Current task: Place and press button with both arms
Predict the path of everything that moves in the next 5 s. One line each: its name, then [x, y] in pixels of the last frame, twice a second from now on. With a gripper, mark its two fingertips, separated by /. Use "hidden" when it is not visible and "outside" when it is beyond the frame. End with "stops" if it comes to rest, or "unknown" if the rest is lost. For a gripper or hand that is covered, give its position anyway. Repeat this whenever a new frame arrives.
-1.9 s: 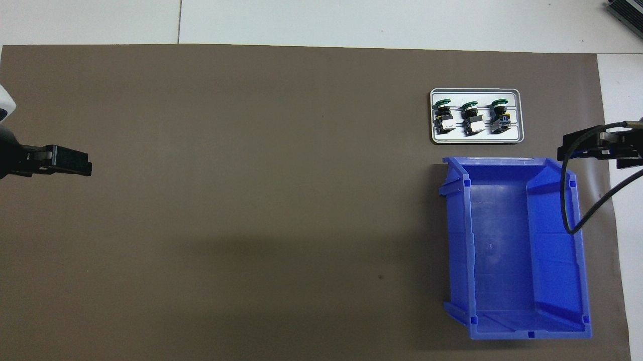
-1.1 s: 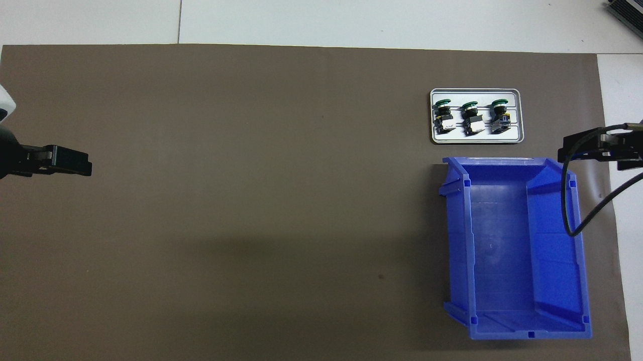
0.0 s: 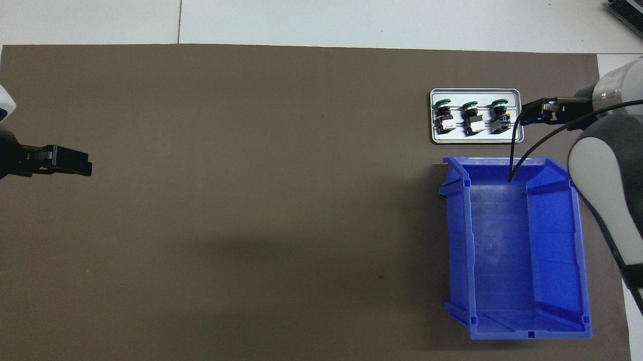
green push button: [472, 118] [472, 118] [472, 118] [472, 118] [472, 118] [475, 115] [488, 103] hidden hidden hidden hidden
robot's right gripper: [554, 120]/[512, 117] [520, 113]/[484, 112] [501, 113]/[474, 113] [492, 116]/[466, 118] [488, 120]/[463, 122] [479, 123]/[464, 124] [496, 113]/[480, 112] [443, 130]/[428, 123] [375, 155]/[365, 141] [312, 187]/[308, 171] [293, 196]/[291, 180]

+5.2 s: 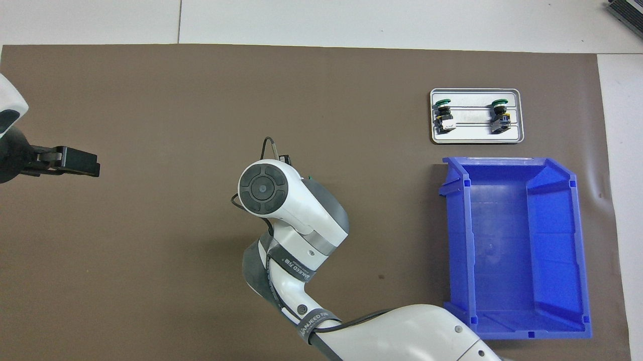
robot's left gripper: [93, 169]/[37, 169] [99, 167]/[42, 166] [108, 160]/[52, 157] [124, 165]/[70, 155] [171, 174]/[128, 150] [222, 190]/[193, 158] [267, 189]/[244, 158] [292, 197]/[273, 166] [304, 210]/[290, 179] [313, 217]/[301, 186] [310, 219]/[299, 188]
robot's right gripper: [288, 200]/[286, 185] [286, 209]/[285, 194] [286, 209]/[286, 190] [295, 202]/[295, 167] [343, 188]/[334, 151] [423, 182]/[400, 147] [526, 161]/[487, 136] [597, 150]/[548, 133] [628, 151]/[572, 134] [614, 170]/[556, 155] [611, 176]/[552, 167]

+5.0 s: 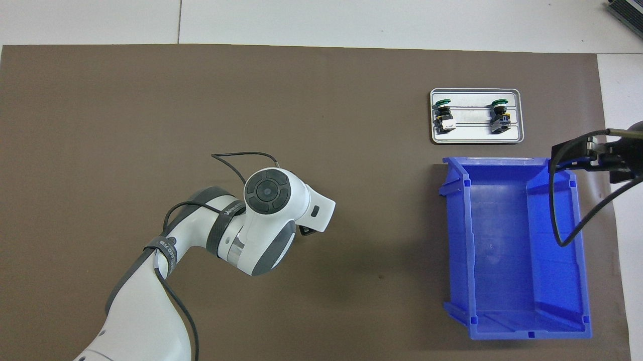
green push button: hidden hidden hidden hidden hidden hidden [278, 170] [259, 161] [245, 163] [231, 167] [216, 176]
robot's left gripper: [310, 219]/[299, 189] [309, 218]/[299, 191] [307, 213]/[299, 192] [304, 206]/[299, 193] [299, 202]/[294, 189] [295, 193]/[288, 180] [288, 174]/[279, 162] [270, 165]/[261, 153] [252, 168]/[245, 155] [236, 176]/[230, 163] [225, 189]/[219, 175]

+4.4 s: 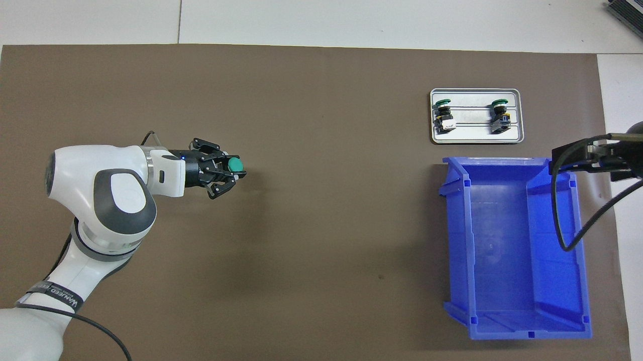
green push button: [234, 165] [219, 175] [204, 184] [206, 185] [214, 187] [225, 196] [240, 204] [246, 209] [244, 213] [240, 213] [236, 213]
robot's left gripper: [239, 174]/[233, 160] [226, 187]/[221, 173] [208, 192]/[203, 178] [215, 186]/[210, 172] [222, 190]/[217, 176] [235, 202]/[230, 187] [249, 207]/[244, 192] [254, 215]/[250, 200] [253, 217]/[249, 202] [250, 224]/[243, 200] [245, 228]/[235, 195]

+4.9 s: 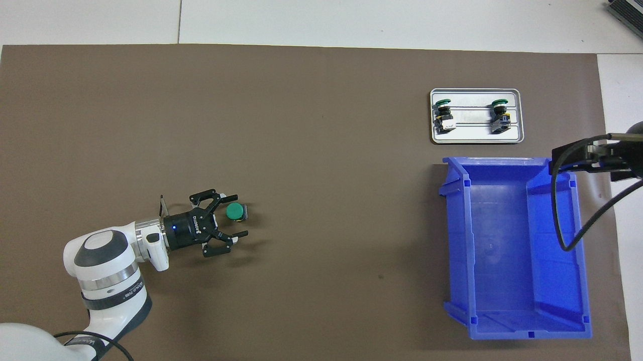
robot's left gripper: [246, 228]/[236, 196] [239, 208]/[228, 175] [257, 166]/[237, 137] [282, 159]/[251, 138] [284, 166]/[246, 155] [274, 163]/[236, 156] [253, 149]/[216, 144] [246, 136]/[210, 130] [230, 116]/[188, 96] [200, 101]/[161, 68] [178, 93]/[145, 50]

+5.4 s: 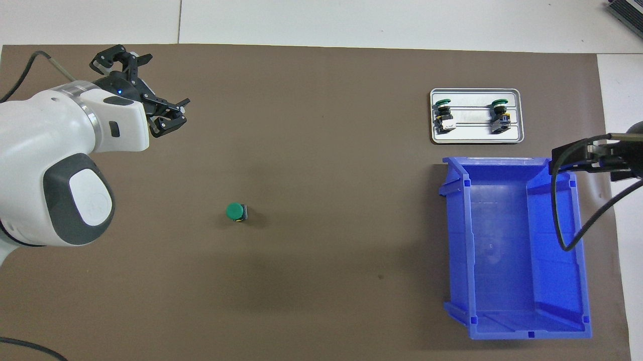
robot's left gripper: [184, 99]/[148, 60] [179, 132]/[142, 103] [174, 153]/[133, 140] [184, 170]/[138, 166] [209, 182]/[168, 183] [228, 195]/[194, 195] [220, 202]/[219, 202] [226, 203]/[226, 203] [233, 205]/[232, 205] stops

